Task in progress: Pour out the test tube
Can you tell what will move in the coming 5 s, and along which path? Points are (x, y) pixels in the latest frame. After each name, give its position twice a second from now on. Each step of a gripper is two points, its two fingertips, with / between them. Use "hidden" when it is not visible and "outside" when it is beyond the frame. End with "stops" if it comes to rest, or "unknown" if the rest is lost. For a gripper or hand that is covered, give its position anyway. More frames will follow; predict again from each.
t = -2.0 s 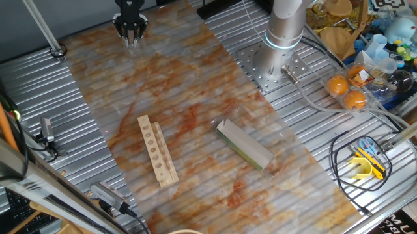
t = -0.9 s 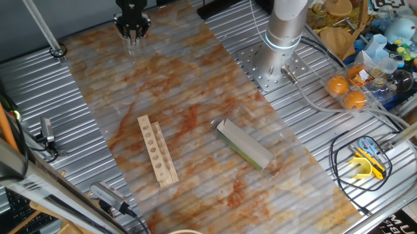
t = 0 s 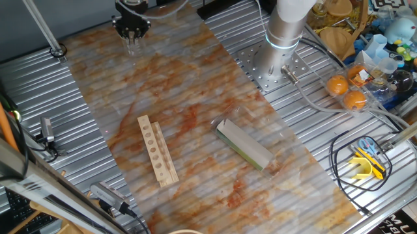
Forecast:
clear glass test tube: (132, 42) (131, 40) (130, 37) (129, 35) (128, 35) (129, 34) (131, 37) (133, 41) (134, 46) (134, 48) (134, 50)
gripper: (133, 44)/(130, 44) (132, 41)/(128, 41) (130, 36)/(127, 37) (130, 36)/(127, 36) (130, 35)/(126, 36) (130, 35)/(127, 37) (129, 36)/(126, 38) (132, 44)/(130, 46) (133, 45)/(130, 47) (133, 44)/(130, 47) (132, 52)/(130, 54)

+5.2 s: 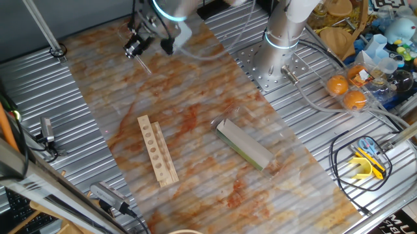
clear glass test tube: (134, 51) (137, 58) (139, 64) (142, 69) (142, 74) (143, 88) (146, 97) (147, 99) (149, 107) (151, 119) (152, 126)
gripper: (133, 54)/(130, 56) (136, 65)/(133, 67) (137, 65)/(134, 67) (136, 64)/(134, 67) (136, 72)/(134, 74) (138, 82)/(135, 85) (140, 88)/(137, 90) (140, 87)/(138, 90) (141, 95)/(138, 98) (144, 111)/(141, 114) (144, 115)/(142, 118)

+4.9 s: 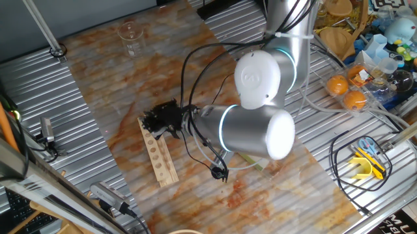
clear glass test tube: (152, 126) (152, 125) (152, 125) (148, 126) (143, 127) (139, 128) (138, 128) (139, 129) (140, 132) (142, 135) (143, 137)
gripper: (145, 115)/(142, 118) (144, 114)/(142, 118) (145, 114)/(142, 117) (145, 113)/(142, 117) (137, 115)/(135, 119) (131, 120)/(128, 124) (131, 122)/(129, 126) (131, 122)/(128, 126) (133, 125)/(130, 129) (134, 128)/(132, 132) (135, 129)/(133, 133)

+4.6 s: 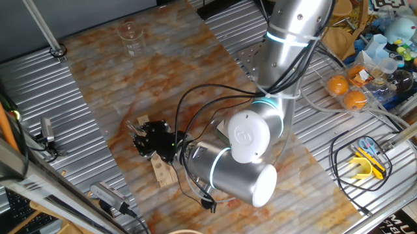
clear glass test tube: (142, 136) (143, 137) (144, 138) (146, 138) (147, 139) (149, 139) (150, 140) stops
gripper: (134, 128)/(132, 132) (135, 129)/(133, 133) (137, 130)/(134, 134) (138, 130)/(136, 133) (139, 129)/(137, 133) (140, 128)/(137, 132) (141, 130)/(138, 133) (143, 133)/(140, 136) stops

